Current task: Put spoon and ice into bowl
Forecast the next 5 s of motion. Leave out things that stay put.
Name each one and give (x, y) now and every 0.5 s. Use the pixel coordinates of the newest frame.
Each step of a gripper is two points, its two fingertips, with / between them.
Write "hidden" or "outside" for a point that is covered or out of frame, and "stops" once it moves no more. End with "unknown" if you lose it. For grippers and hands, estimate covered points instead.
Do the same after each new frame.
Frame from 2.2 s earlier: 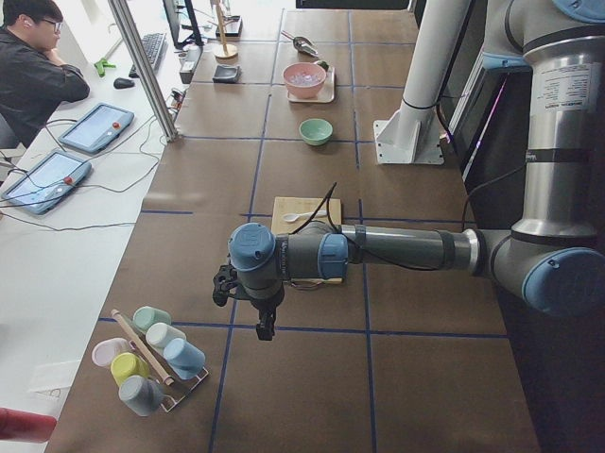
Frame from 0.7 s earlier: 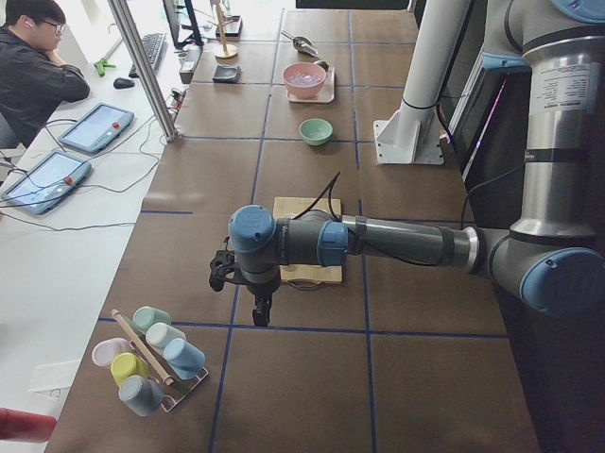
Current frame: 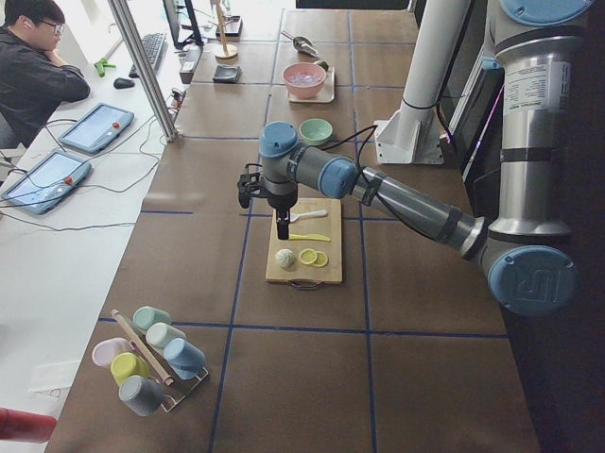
white spoon: (303, 216) (303, 216) (303, 216) (303, 216) (304, 216) (304, 217) (304, 217) (305, 195) (306, 170) (311, 148) (319, 129)
robot's left gripper: (284, 240)/(284, 213) (298, 219)/(294, 196) (302, 218)/(298, 198) (307, 224)/(302, 204) (308, 226)/(304, 209) (307, 224)/(305, 213) (307, 220)/(306, 216) (307, 216)/(307, 212) (309, 186)/(309, 183) (322, 136)/(321, 133) (330, 121)/(329, 118)

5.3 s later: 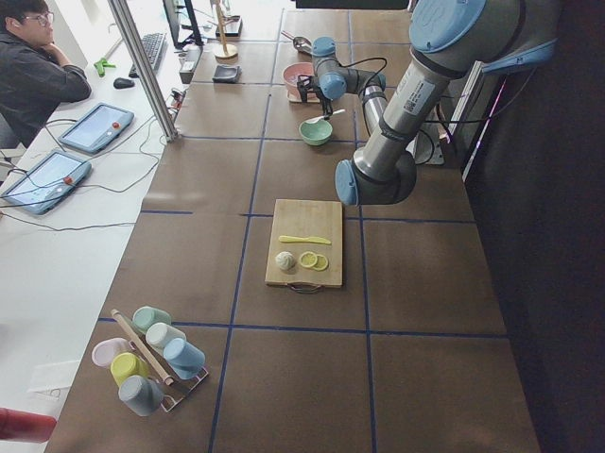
white spoon: (323, 117) (323, 124) (323, 131) stops
robot's left gripper: (328, 120)/(327, 117) (326, 123)/(325, 120) (324, 124)/(320, 113) (317, 125)/(314, 110) (309, 136)/(309, 120) (295, 142)/(298, 125) (291, 152)/(295, 135) stops
robot's right gripper: (294, 1)/outside (296, 7)/(298, 2) (295, 14)/(298, 10) (294, 34)/(297, 28) (298, 55)/(302, 49) (304, 71)/(310, 63) (304, 77)/(310, 69) (303, 81)/(309, 73) (304, 81)/(310, 73) stops

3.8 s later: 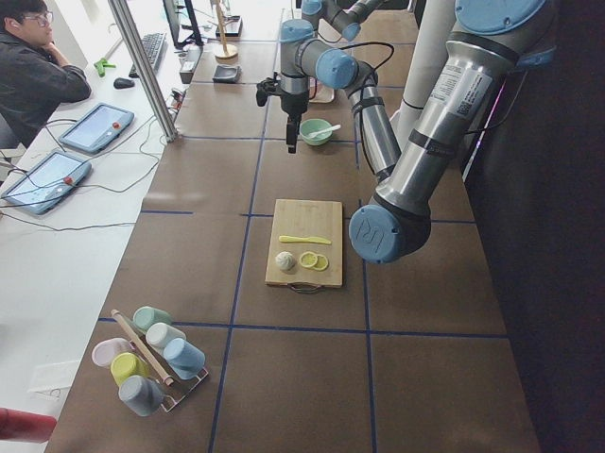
robot's left gripper: (292, 153)/(296, 136) (293, 154)/(297, 137) (293, 154)/(297, 137) (293, 153)/(297, 136) (294, 153)/(298, 136) (292, 162)/(296, 145) (286, 191)/(296, 173) (283, 227)/(296, 206) (278, 267)/(299, 244) (271, 307)/(293, 280) (267, 334)/(284, 301)
robot's right gripper: (304, 81)/(310, 73) (305, 82)/(311, 73) (308, 83)/(313, 75) (310, 81)/(312, 78) (310, 72)/(312, 70) (311, 85)/(313, 82) (313, 105)/(314, 103) (312, 117)/(313, 114) (313, 119)/(314, 114) (312, 115)/(315, 104) (299, 83)/(300, 72)

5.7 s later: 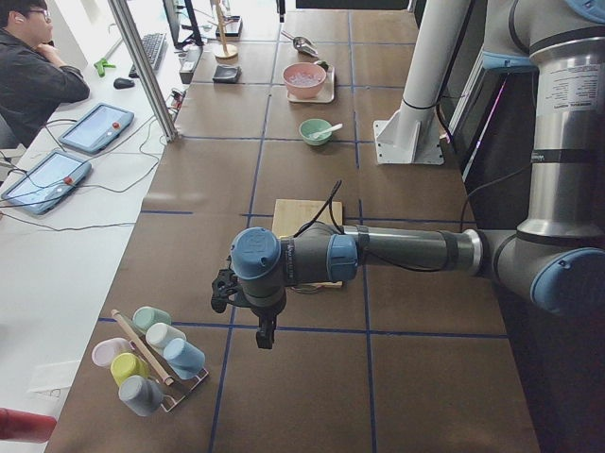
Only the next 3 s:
robot's left gripper: (270, 340)/(276, 303) (275, 336)/(281, 301) (275, 335)/(281, 300) (276, 335)/(282, 301) (278, 337)/(283, 303) (283, 342)/(287, 307) (283, 342)/(287, 307)
robot's right gripper: (283, 23)/(281, 14) (290, 5)/outside outside (301, 4)/outside stops

